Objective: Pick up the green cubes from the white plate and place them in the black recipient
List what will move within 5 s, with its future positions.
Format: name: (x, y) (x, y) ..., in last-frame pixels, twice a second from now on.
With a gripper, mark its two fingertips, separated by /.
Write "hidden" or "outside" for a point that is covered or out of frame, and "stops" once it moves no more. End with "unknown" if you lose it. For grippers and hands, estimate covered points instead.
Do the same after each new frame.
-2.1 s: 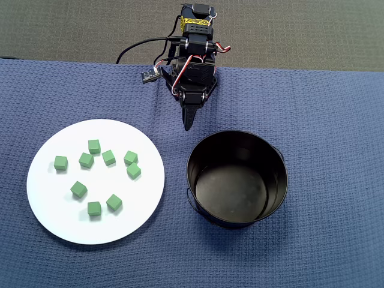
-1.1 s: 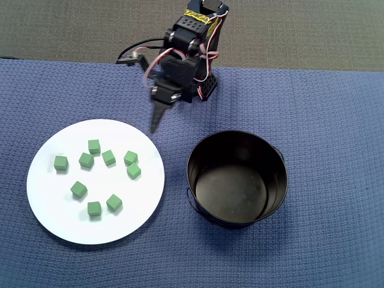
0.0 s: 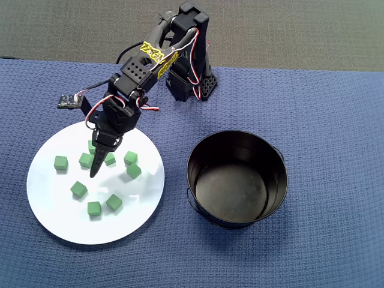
green cube: (79, 189) (79, 189) (79, 189) (79, 189) (78, 190) (78, 190) (79, 188) (84, 179) (120, 149) (206, 155) (237, 175)
gripper: (94, 163)/(91, 174) (89, 164)/(79, 173) (79, 174)/(69, 182) (78, 183)/(69, 190) (77, 187)/(69, 193) (78, 187)/(75, 190) (78, 187)/(76, 188) (77, 178)/(75, 179) (115, 143)/(114, 144) (206, 153)/(206, 154) (232, 161)/(235, 171)

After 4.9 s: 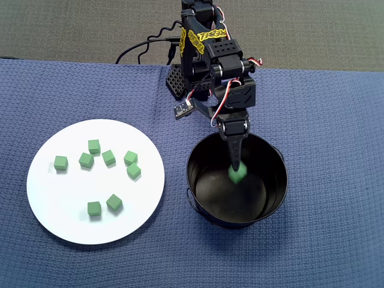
green cube: (238, 172) (236, 187) stops
green cube: (114, 202) (114, 202) (114, 202) (114, 202) (114, 202) (114, 202) (114, 202) (114, 202) (112, 201) (112, 194) (146, 168)
gripper: (232, 159)/(234, 166) (198, 162)/(203, 170) (111, 172)/(118, 181) (97, 181)/(104, 190) (102, 189)/(109, 198) (107, 195)/(117, 204) (107, 201)/(117, 210) (104, 201)/(112, 208) (103, 202)/(105, 203) (102, 201)/(103, 203) (134, 167)/(135, 168)

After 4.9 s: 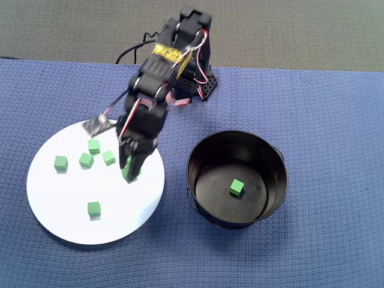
green cube: (236, 187) (236, 187) (239, 189) (244, 191) stops
green cube: (130, 173) (211, 150) (229, 178) (212, 168) stops
gripper: (123, 174)/(124, 176) (206, 151)/(208, 152) (231, 167)/(244, 173) (171, 177)/(180, 187) (91, 186)/(97, 199) (83, 192)/(97, 212) (83, 198)/(101, 216) (89, 192)/(90, 214) (87, 193)/(82, 214) (87, 197)/(82, 216) (97, 202)/(94, 218)

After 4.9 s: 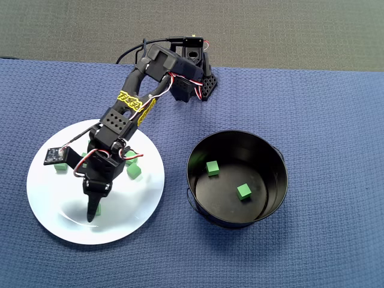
green cube: (94, 209) (94, 209) (94, 209) (94, 206) (92, 200) (96, 187) (152, 157) (221, 161) (227, 184) (226, 194) (226, 194)
gripper: (93, 201)/(90, 218) (99, 203)/(97, 214) (96, 203)/(94, 213) (95, 202)/(94, 209) (92, 202)/(92, 204) (90, 188)/(90, 190) (146, 154)/(146, 155) (228, 161)/(229, 162) (228, 171)/(242, 187) (182, 160)/(197, 176) (99, 153)/(107, 176)

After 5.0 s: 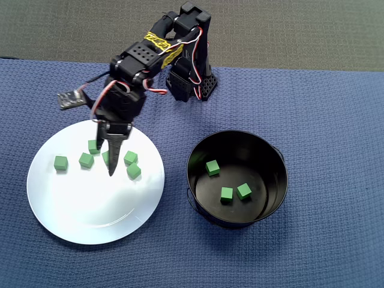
green cube: (61, 163) (61, 163) (61, 163) (61, 162) (62, 162) (61, 158) (85, 153) (148, 153) (205, 159) (233, 189) (239, 204)
gripper: (99, 153)/(107, 176) (68, 150)/(70, 173) (52, 152)/(53, 169) (52, 154)/(52, 168) (61, 161)/(62, 171) (62, 161)/(62, 163) (59, 148)/(59, 150) (133, 150)/(133, 152) (213, 157)/(214, 158) (229, 160)/(238, 169) (138, 154)/(141, 163)

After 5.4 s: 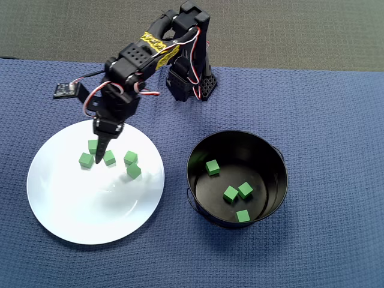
green cube: (245, 190) (245, 190) (245, 190) (245, 190) (245, 190) (245, 190) (245, 190) (245, 190) (245, 190) (249, 192) (253, 194)
green cube: (230, 194) (230, 194) (230, 194) (230, 194) (230, 194) (230, 194) (230, 194) (230, 194) (230, 194) (227, 200) (223, 208)
green cube: (86, 160) (86, 160) (87, 161) (87, 161) (86, 162) (85, 163) (80, 154) (117, 149) (205, 158) (229, 162) (235, 164)
gripper: (100, 148)/(98, 159) (97, 152)/(92, 165) (87, 155)/(82, 167) (87, 156)/(81, 168) (85, 159)/(80, 169) (82, 160)/(81, 162) (78, 153)/(76, 154) (105, 145)/(104, 146) (205, 160)/(206, 161) (229, 162)/(238, 176) (129, 155)/(119, 167)

